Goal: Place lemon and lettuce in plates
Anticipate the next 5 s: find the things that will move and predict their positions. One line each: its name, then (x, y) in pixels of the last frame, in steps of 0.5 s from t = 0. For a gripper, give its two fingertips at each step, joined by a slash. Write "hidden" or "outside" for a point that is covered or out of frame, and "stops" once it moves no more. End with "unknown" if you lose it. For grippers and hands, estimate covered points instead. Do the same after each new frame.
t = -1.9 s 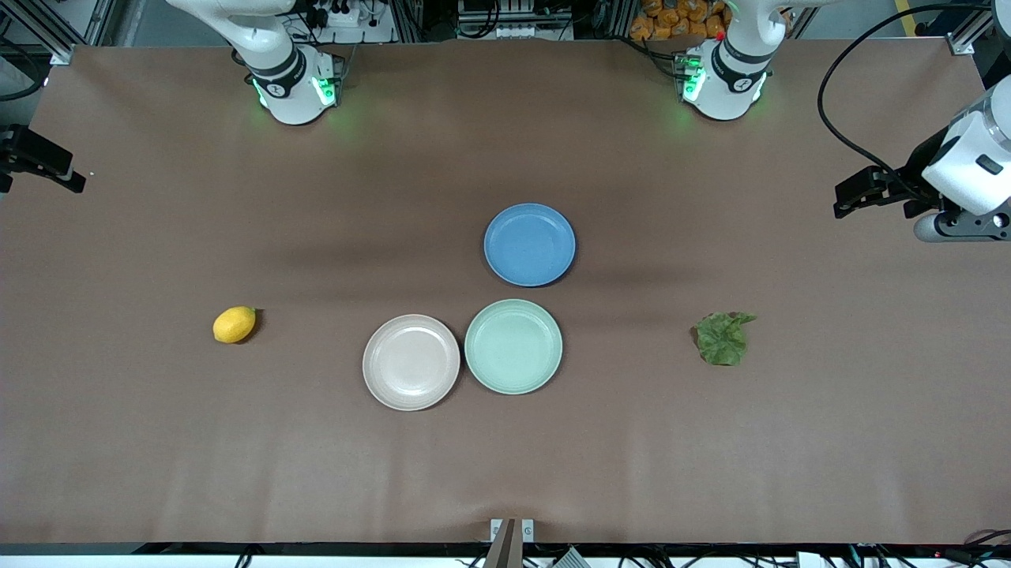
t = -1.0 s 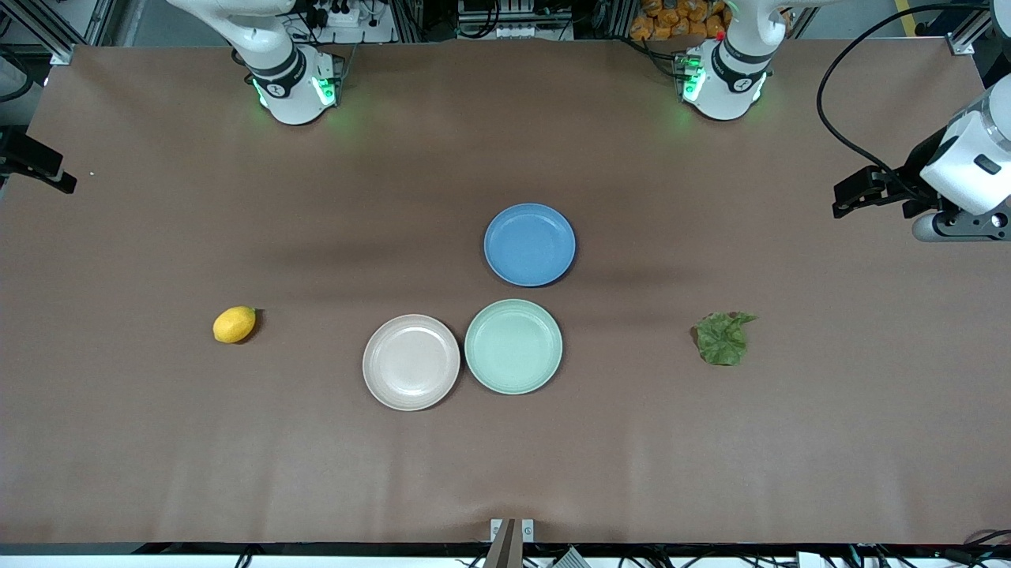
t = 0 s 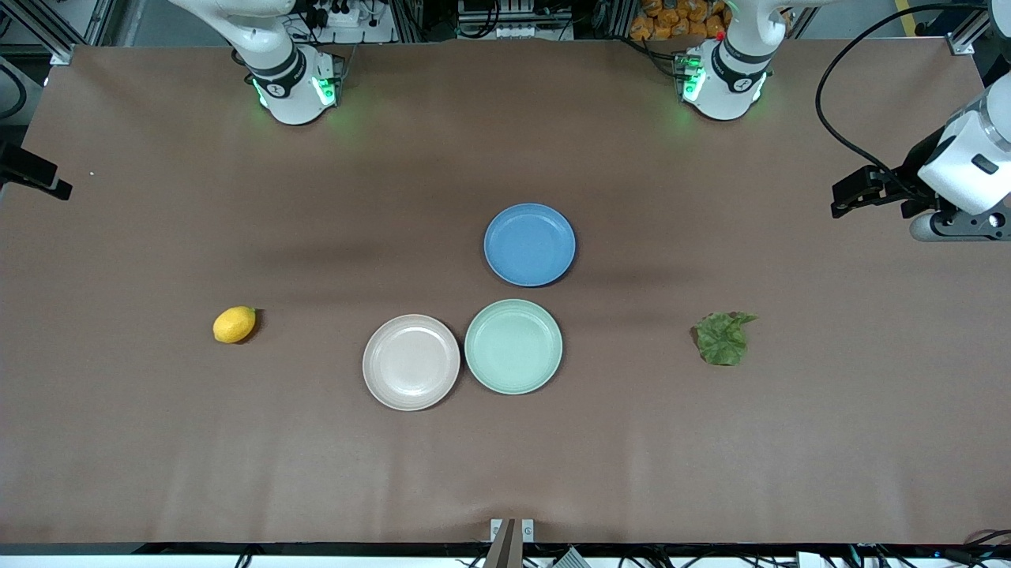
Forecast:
robot's left gripper: (835, 213)/(899, 213) (835, 213)/(899, 213) (834, 214)/(898, 214) (832, 215)/(896, 215) (822, 247)/(884, 247) (797, 283)/(854, 283) (776, 309)/(828, 309) (740, 324)/(787, 324) (720, 337)/(762, 338) (701, 343)/(742, 344) (700, 344)/(739, 345)
robot's right gripper: (5, 190)/(68, 193) (6, 191)/(68, 195) (11, 200)/(69, 206) (22, 214)/(79, 221) (41, 229)/(93, 241) (101, 259)/(143, 273) (129, 264)/(168, 280) (140, 269)/(178, 285) (150, 287)/(187, 302) (152, 298)/(190, 314) (174, 310)/(209, 334)

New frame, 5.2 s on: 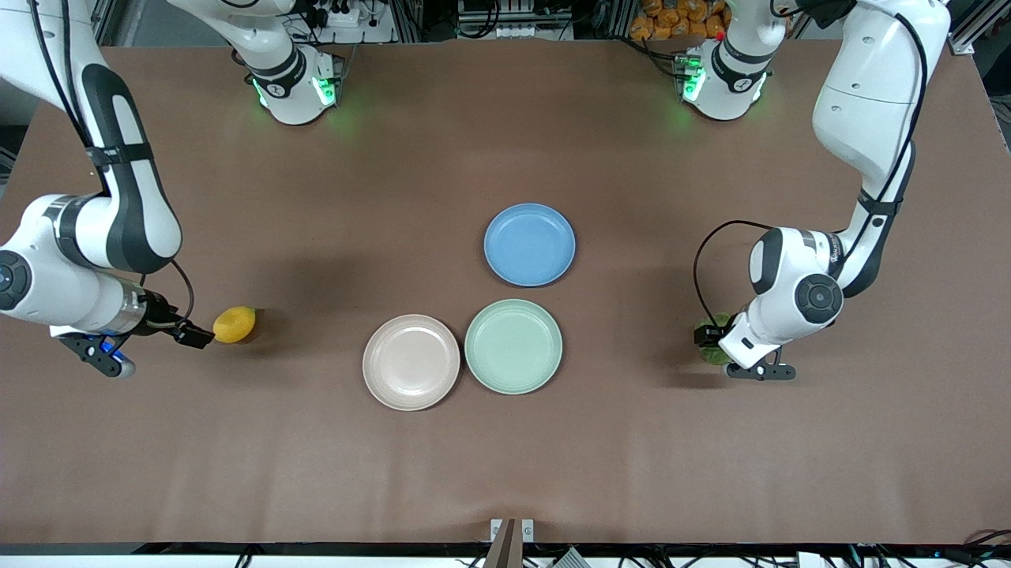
green lettuce leaf: (723, 338) (732, 342) (733, 345) (734, 350) (738, 358) (698, 361) (614, 347) (555, 352) (526, 355) (520, 353) (515, 355)
robot's left gripper: (701, 344)/(738, 345) (719, 349)/(728, 349) (724, 350)/(726, 350) (726, 354)/(728, 355) (725, 364)/(727, 364) (689, 367)/(691, 367) (603, 350)/(605, 349) (545, 356)/(547, 355) (517, 363)/(519, 362) (509, 361)/(515, 359) (494, 364)/(527, 353)
robot's right gripper: (175, 313)/(209, 337) (176, 315)/(208, 341) (182, 315)/(213, 341) (190, 314)/(219, 340) (196, 309)/(225, 335) (199, 309)/(228, 335) (205, 313)/(233, 338) (210, 313)/(238, 337) (213, 320)/(235, 340) (215, 324)/(233, 340) (205, 318)/(224, 335)

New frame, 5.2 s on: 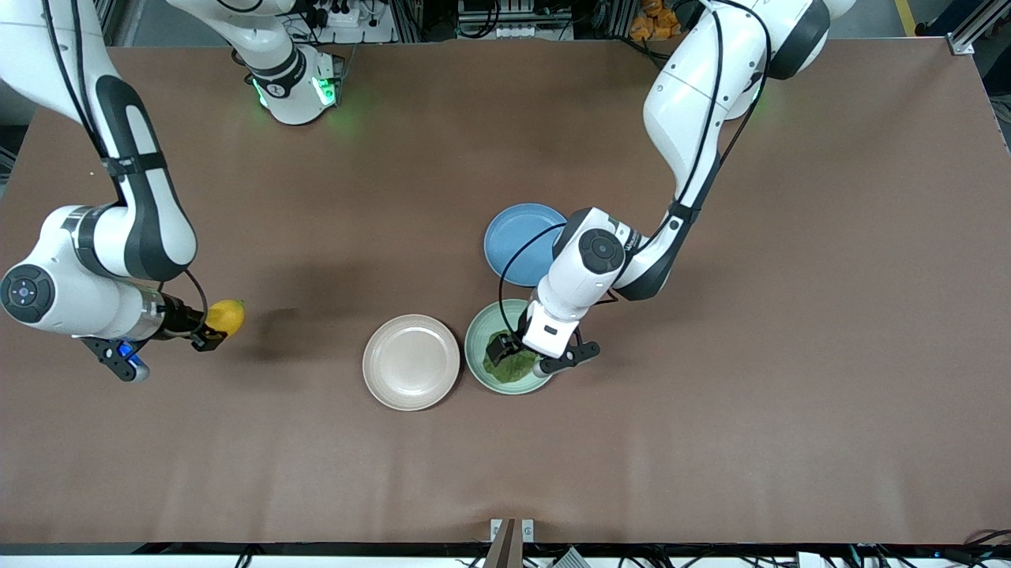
yellow lemon: (223, 319) (267, 325) (320, 332) (352, 342) (375, 352) (391, 360) stops
robot's left gripper: (494, 362)/(531, 349) (517, 354)/(556, 340) (562, 348)/(604, 340) (599, 341)/(644, 337) (667, 351)/(713, 349) (688, 352)/(735, 351) (713, 356)/(759, 355) (720, 354)/(767, 352) (743, 345)/(791, 341) (756, 312)/(805, 311) (764, 281)/(815, 280)
robot's right gripper: (203, 318)/(222, 336) (243, 323)/(262, 344) (296, 327)/(312, 350) (358, 330)/(372, 353) (377, 345)/(390, 368) (366, 342)/(387, 377) (302, 347)/(330, 378) (231, 339)/(264, 363) (224, 322)/(258, 343) (214, 300)/(249, 319) (197, 290)/(232, 309)

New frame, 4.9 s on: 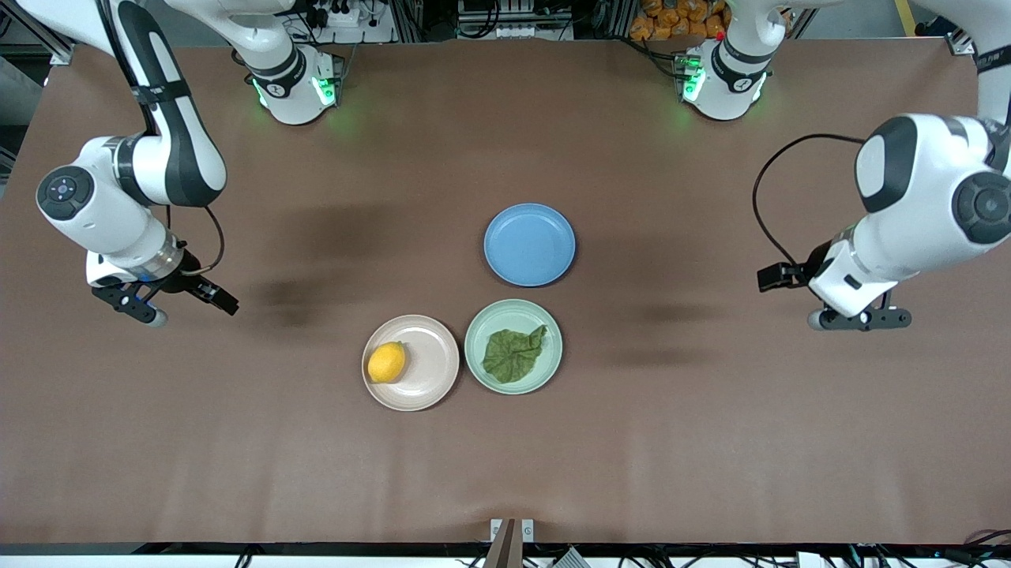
robot's left gripper: (762, 288)/(813, 287) (773, 262)/(825, 262) (788, 233)/(844, 233) (822, 202)/(885, 203) (845, 187)/(910, 187) (841, 194)/(906, 193) (832, 207)/(895, 207) stops
robot's right gripper: (197, 291)/(232, 310) (198, 279)/(235, 297) (199, 264)/(239, 281) (180, 264)/(224, 277) (145, 258)/(194, 271) (99, 234)/(157, 242) (100, 217)/(157, 221) (83, 218)/(145, 223) (76, 218)/(139, 222) stops

